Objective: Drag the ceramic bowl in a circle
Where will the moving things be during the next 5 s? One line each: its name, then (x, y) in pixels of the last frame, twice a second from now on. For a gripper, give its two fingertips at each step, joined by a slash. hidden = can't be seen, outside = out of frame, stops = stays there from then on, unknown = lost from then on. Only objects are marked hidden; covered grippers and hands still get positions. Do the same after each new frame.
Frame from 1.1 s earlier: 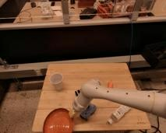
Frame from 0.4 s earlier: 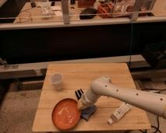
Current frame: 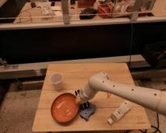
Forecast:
orange ceramic bowl: (65, 108) (54, 106) (44, 115) (49, 118) (50, 119) (49, 120) stops
robot's right gripper: (78, 104)/(77, 104) (67, 102)/(66, 102) (58, 108)/(56, 109) (65, 110)/(58, 113) stops

